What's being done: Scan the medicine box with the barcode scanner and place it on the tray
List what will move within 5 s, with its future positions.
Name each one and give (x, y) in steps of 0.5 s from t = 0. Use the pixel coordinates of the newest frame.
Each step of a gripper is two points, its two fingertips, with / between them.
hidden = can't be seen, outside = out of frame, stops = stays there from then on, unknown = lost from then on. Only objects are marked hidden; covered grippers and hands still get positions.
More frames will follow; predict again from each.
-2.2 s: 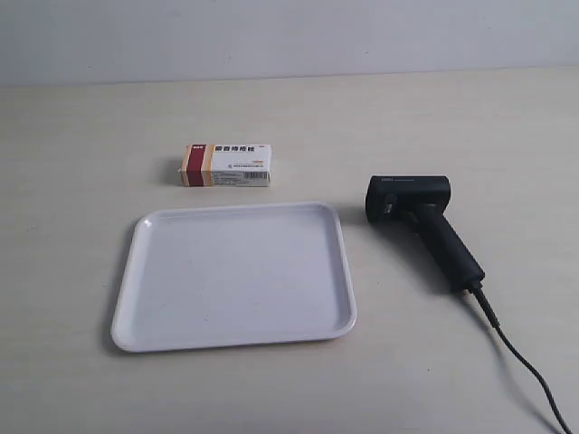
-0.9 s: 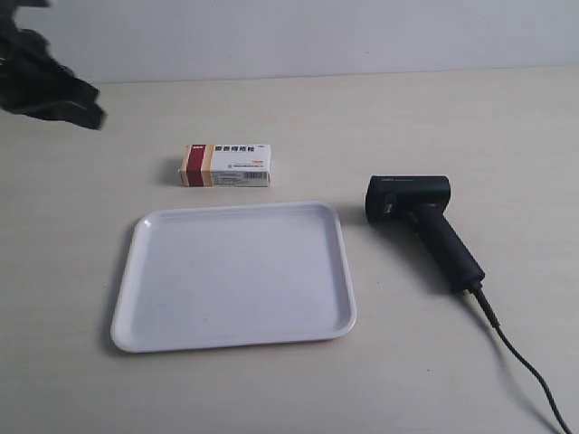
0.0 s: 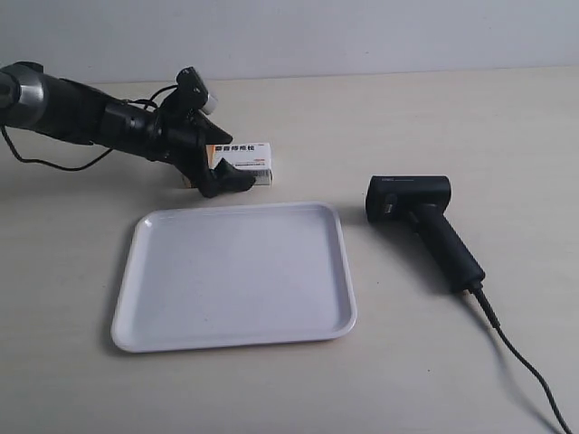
white and red medicine box: (226, 165) (238, 144) (216, 189) (213, 225) (219, 231) (221, 236) (221, 235) (221, 230) (222, 231) (229, 247) (234, 262)
black corded barcode scanner: (427, 225) (427, 225) (427, 225) (443, 216) (460, 219) (454, 249) (454, 254) (463, 244) (464, 237) (448, 240) (433, 242)
robot's left gripper: (231, 145)/(253, 184) (241, 105)/(245, 147) (213, 180)/(215, 241) (210, 202)/(215, 255) (223, 216)/(226, 265) (230, 218)/(231, 267) (231, 219)/(231, 269) (234, 211)/(233, 261) (230, 210)/(225, 257) (245, 235)/(247, 276) (239, 248)/(247, 285)
robot's right gripper: outside outside (413, 212)/(485, 201) (409, 220)/(457, 204) (441, 217)/(488, 195) (425, 236)/(470, 212) (420, 253)/(463, 232) (431, 238)/(478, 216) (445, 228)/(494, 205) (417, 238)/(462, 221) (407, 241)/(453, 227)

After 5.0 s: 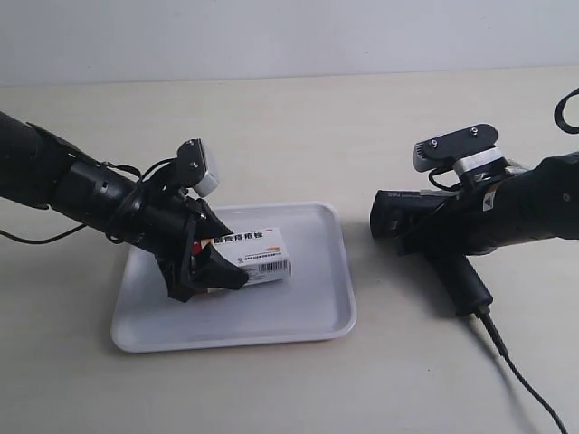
robot's left gripper: (239, 248)/(247, 284) (235, 167)/(255, 230) (172, 163)/(174, 166) (60, 254)/(63, 257) outside outside outside outside outside stops
robot's right gripper: (408, 241)/(452, 227) (427, 159)/(500, 144) outside outside outside outside outside outside outside outside outside

